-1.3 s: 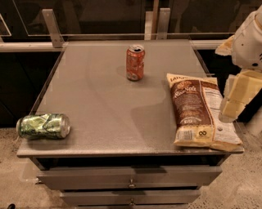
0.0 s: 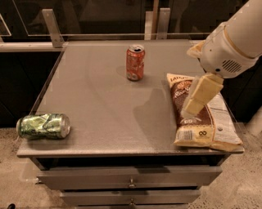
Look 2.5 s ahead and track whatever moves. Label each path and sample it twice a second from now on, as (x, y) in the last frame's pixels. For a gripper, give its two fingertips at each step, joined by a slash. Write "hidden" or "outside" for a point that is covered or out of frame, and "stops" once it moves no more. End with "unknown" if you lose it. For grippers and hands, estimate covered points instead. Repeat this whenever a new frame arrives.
robot gripper: (186, 115)/(188, 53) (156, 104)/(164, 49) (136, 91)/(148, 42) (125, 82)/(139, 38) (118, 73)/(133, 33) (123, 68)/(133, 41)

